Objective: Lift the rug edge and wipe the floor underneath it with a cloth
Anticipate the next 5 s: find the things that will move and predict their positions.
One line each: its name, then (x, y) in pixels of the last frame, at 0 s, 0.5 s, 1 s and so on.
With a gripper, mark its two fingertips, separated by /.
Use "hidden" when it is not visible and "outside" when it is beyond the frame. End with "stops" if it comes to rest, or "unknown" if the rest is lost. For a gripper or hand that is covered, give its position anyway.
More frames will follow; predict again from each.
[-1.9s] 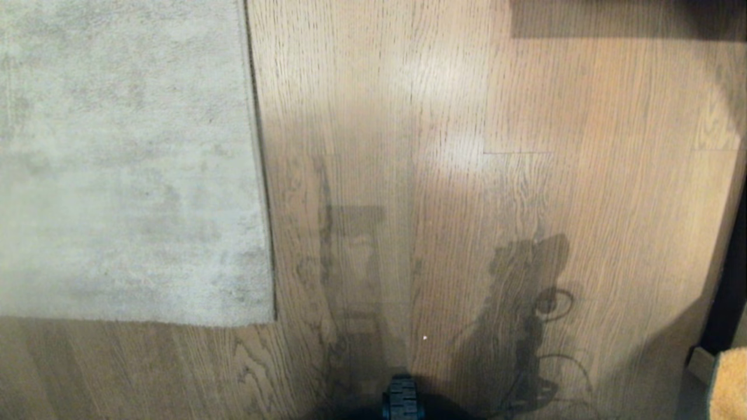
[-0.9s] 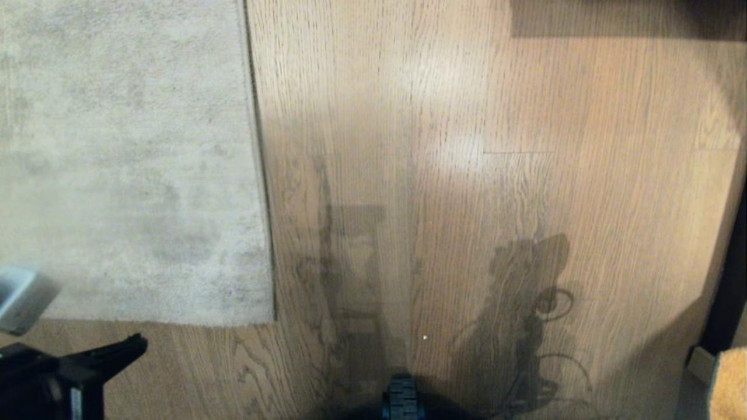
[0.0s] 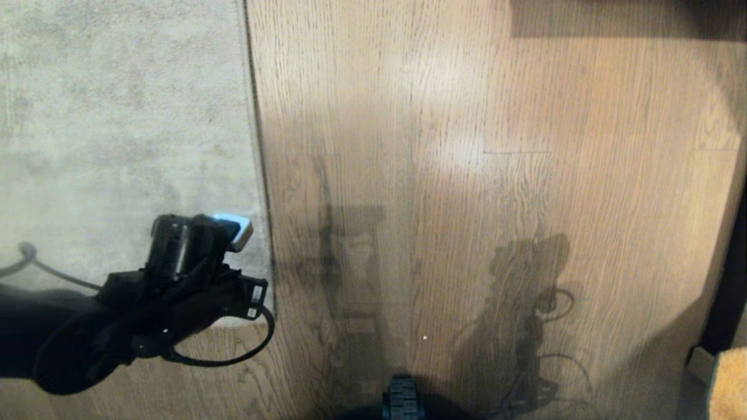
robot's left gripper: (246, 277)/(269, 283) (236, 261)/(278, 274) (226, 235)/(274, 253) (231, 229)/(280, 248) (225, 224)/(275, 244) (206, 233)/(258, 254) (191, 236)/(247, 255) (218, 226)/(272, 244) (226, 233)/(277, 252) (213, 233)/(264, 253) (190, 233)/(244, 253)

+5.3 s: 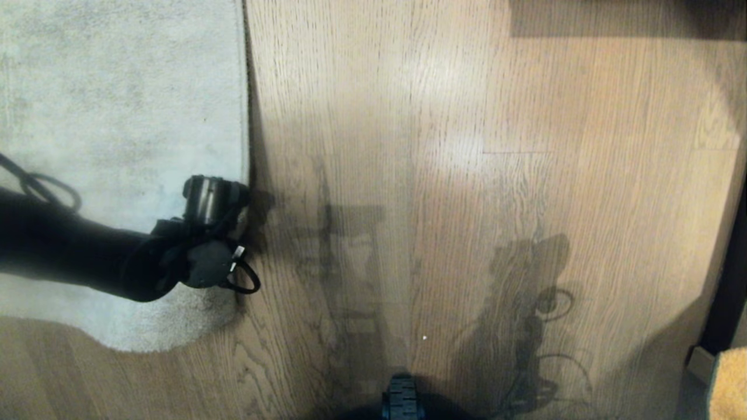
light grey rug: (125, 168) (119, 164) (117, 162) (117, 160) (118, 161) (118, 160) (113, 158) (110, 157) (109, 155) (107, 152) (104, 150)
robot's left gripper: (173, 228)/(230, 249) (145, 213)/(208, 234) (134, 193)/(202, 212) (145, 179)/(212, 200) (146, 167)/(214, 189) (144, 178)/(211, 202) (138, 216)/(206, 239) (133, 247)/(202, 266) (129, 260)/(193, 276) (154, 269)/(172, 273) (158, 269)/(164, 271)

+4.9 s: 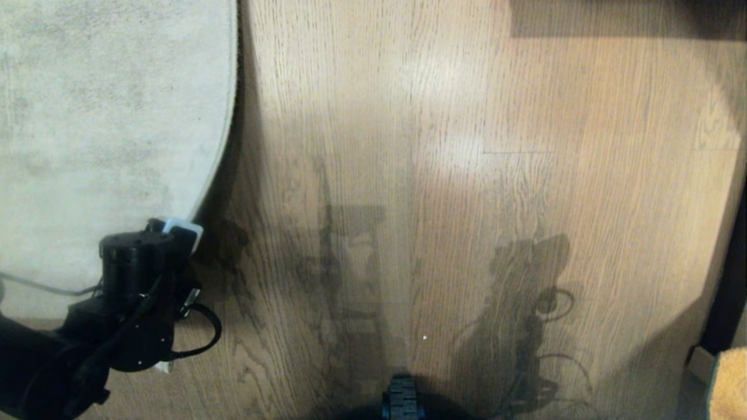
light grey rug: (105, 150) (103, 148) (100, 146) (99, 143) (97, 143) (98, 146) (98, 148) (95, 146) (98, 142) (103, 138) (106, 133)
robot's left gripper: (159, 269)/(164, 271) (152, 270)/(157, 271) (143, 268)/(149, 269) (137, 266)/(143, 267) (127, 268)/(133, 269) (135, 270)/(141, 271) (134, 272)/(140, 274) (127, 271)/(133, 273) (124, 262)/(129, 264) (119, 235)/(124, 237) (121, 193)/(126, 196)

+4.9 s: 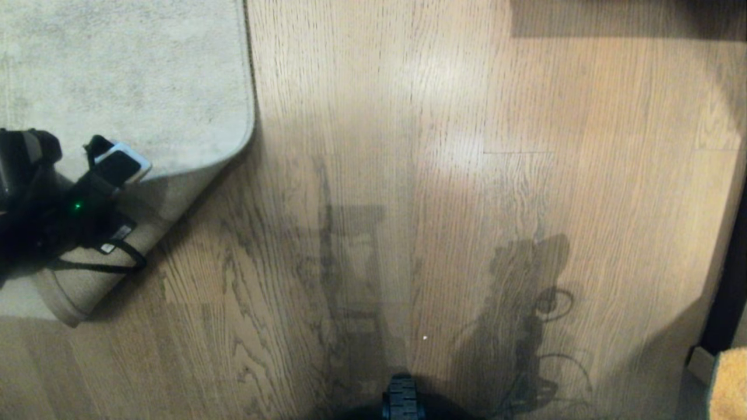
light grey rug: (106, 134) (106, 125) (104, 123) (103, 124) (107, 128) (114, 136) (121, 146) (128, 151) (139, 152) (150, 153) (166, 148)
robot's left gripper: (120, 197)/(125, 200) (115, 170)/(121, 174) (81, 165)/(87, 168) (72, 171)/(78, 174) (71, 172)/(78, 176) (72, 178)/(78, 181) (69, 180)/(75, 183) (67, 180)/(73, 183) (71, 181)/(77, 184) (140, 177)/(145, 180) (226, 152)/(230, 155)

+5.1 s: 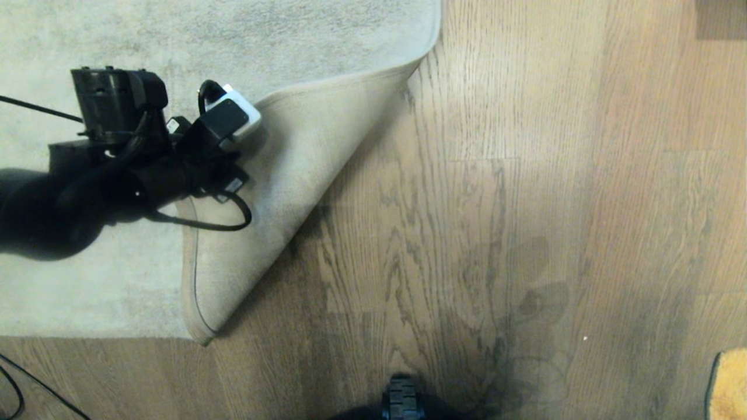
orange cloth: (731, 387) (731, 387) (731, 387) (731, 387) (730, 387) (728, 380) (712, 336) (622, 257) (460, 231) (381, 200) (355, 196)
robot's right gripper: outside outside outside outside outside outside outside (634, 264)/(636, 261) (469, 239)/(471, 236) (386, 209)/(388, 207) (358, 203)/(361, 201)

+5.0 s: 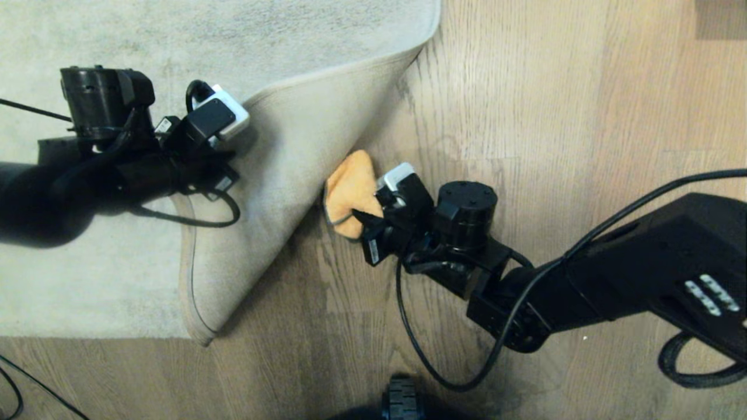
orange cloth: (355, 196) (364, 177) (393, 147) (415, 144) (411, 203) (379, 210) (365, 200) (392, 197) (425, 195) (458, 193) (407, 220)
robot's left gripper: (230, 151)/(234, 155) (220, 151)/(224, 155) (218, 150)/(222, 154) (214, 150)/(218, 153) (214, 150)/(218, 153) (217, 155)/(221, 158) (215, 165)/(219, 168) stops
robot's right gripper: (358, 203)/(361, 201) (366, 180)/(369, 179) (407, 143)/(409, 143) (427, 137)/(430, 136) (415, 207)/(418, 205) (383, 213)/(386, 212) (365, 206)/(368, 205) (397, 159)/(400, 158) (436, 138)/(439, 137) (464, 188)/(466, 187) (414, 246)/(416, 245)

